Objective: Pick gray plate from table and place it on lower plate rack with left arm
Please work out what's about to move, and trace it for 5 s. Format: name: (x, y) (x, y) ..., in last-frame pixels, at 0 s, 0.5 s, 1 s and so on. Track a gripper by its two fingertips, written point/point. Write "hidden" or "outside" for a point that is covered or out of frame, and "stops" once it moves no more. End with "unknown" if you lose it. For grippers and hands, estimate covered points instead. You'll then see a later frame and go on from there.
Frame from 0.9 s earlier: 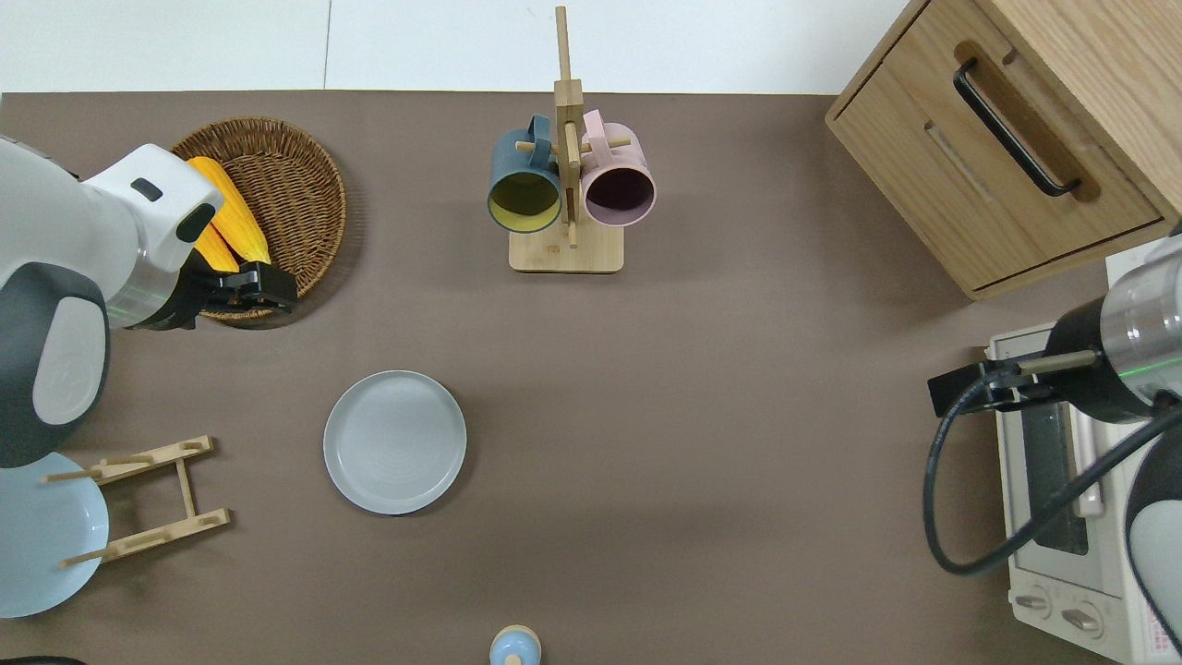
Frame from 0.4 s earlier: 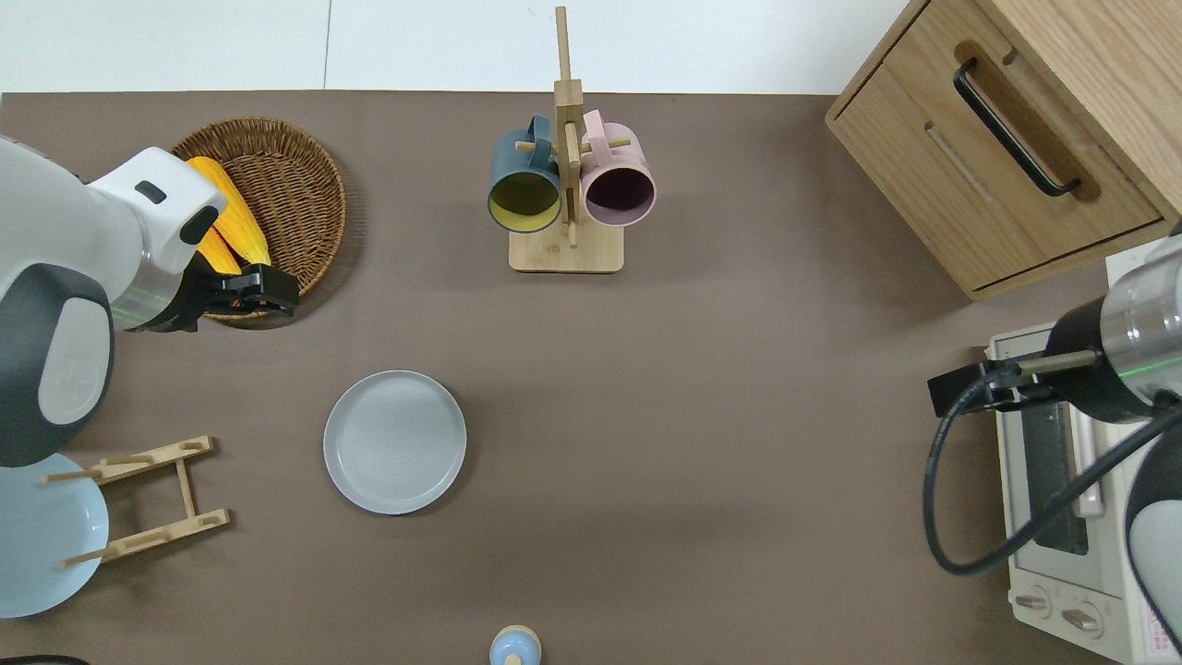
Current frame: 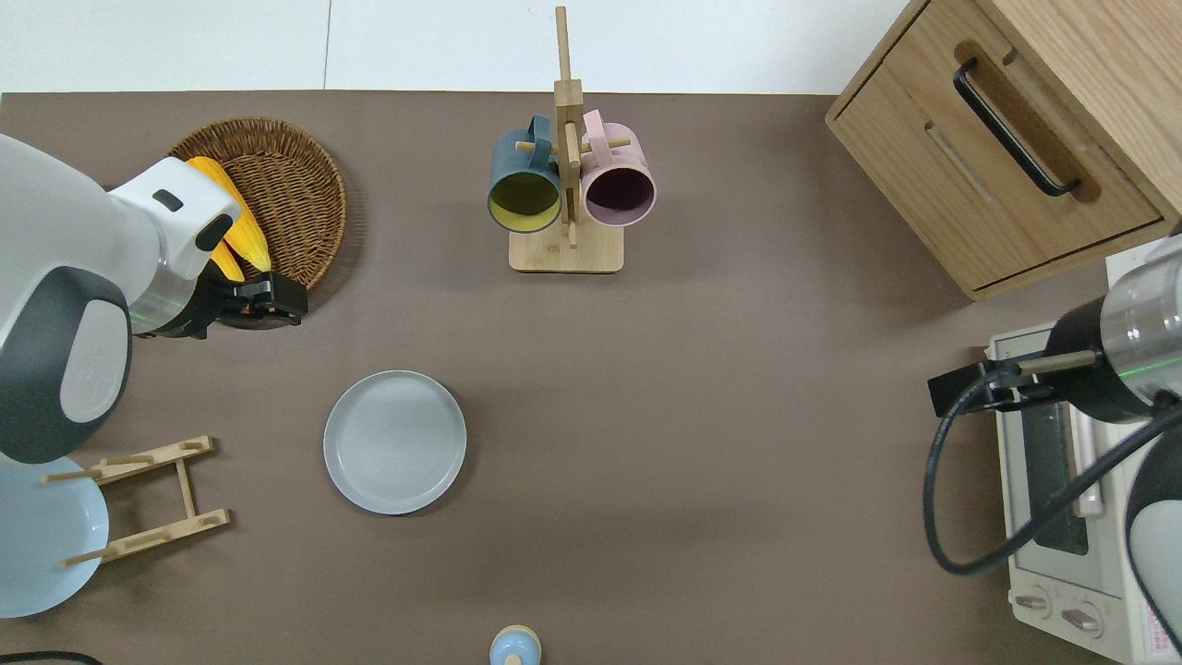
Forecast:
gray plate: (395, 441) (395, 441) (395, 441) (395, 441) (395, 441) (386, 431) (373, 416) (349, 410) (319, 410) (268, 422) (133, 480)
left gripper: (305, 296)/(297, 318) (331, 339)/(322, 361) (345, 378)/(335, 400) (362, 426)/(351, 449) (357, 436)/(350, 457) (341, 425)/(334, 445) (322, 409)/(313, 429) (294, 401)/(284, 422) (261, 399)/(251, 421) (205, 410)/(196, 431) (59, 473)/(55, 488)

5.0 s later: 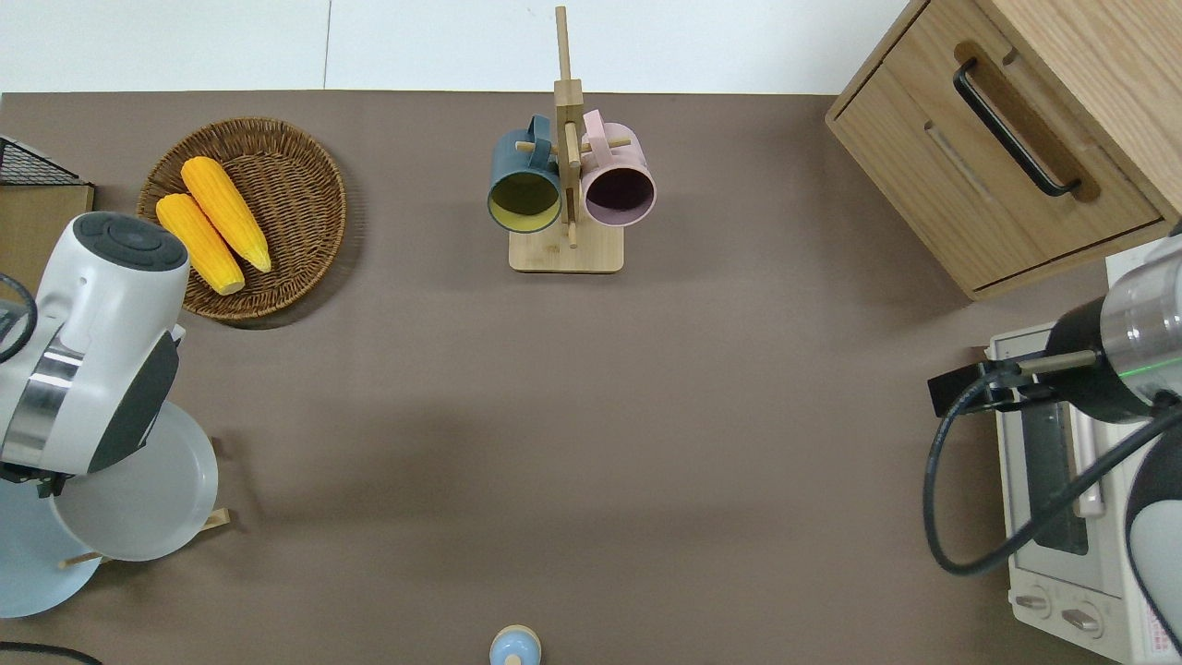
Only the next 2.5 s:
gray plate: (133, 480) (115, 491) (114, 502) (131, 510) stops
left gripper: (59, 473)/(55, 488) (42, 477)/(39, 495) (40, 490)/(66, 497) (57, 505)/(134, 492) (209, 418)/(233, 425) (330, 337)/(314, 358)

